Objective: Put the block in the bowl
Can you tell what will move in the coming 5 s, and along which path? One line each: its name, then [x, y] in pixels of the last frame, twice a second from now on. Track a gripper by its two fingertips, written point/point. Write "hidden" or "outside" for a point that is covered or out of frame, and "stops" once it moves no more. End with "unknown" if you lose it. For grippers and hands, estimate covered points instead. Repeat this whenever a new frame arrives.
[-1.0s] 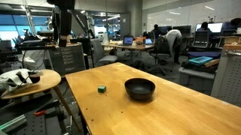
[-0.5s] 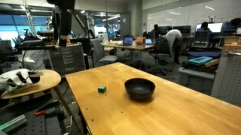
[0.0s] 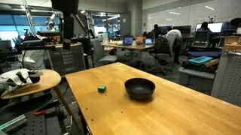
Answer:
green block: [102, 89] [102, 89] [102, 89] [102, 89] [102, 89] [102, 89] [102, 89] [102, 89] [102, 89] [105, 83] [114, 76]
gripper: [67, 49]/[64, 44] [73, 57]/[75, 51] [84, 63]/[89, 56] [90, 72]/[95, 65] [94, 78]/[99, 72] [100, 84]/[105, 77] [100, 90]/[106, 83] [100, 92]/[104, 87] [100, 92]/[103, 89] [103, 86]/[106, 83] [112, 75]/[115, 72]

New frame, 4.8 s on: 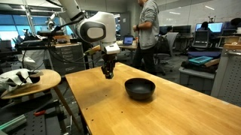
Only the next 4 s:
green block: [109, 75] [121, 76] [134, 76] [142, 80] [138, 87] [136, 92] stops
gripper: [108, 79]/[111, 75] [118, 74]/[121, 71] [133, 79]/[135, 75] [142, 83]/[144, 79] [138, 88]/[139, 85] [135, 93]/[137, 88] [138, 86]/[141, 78] [136, 64]/[136, 57] [130, 52]/[126, 47]

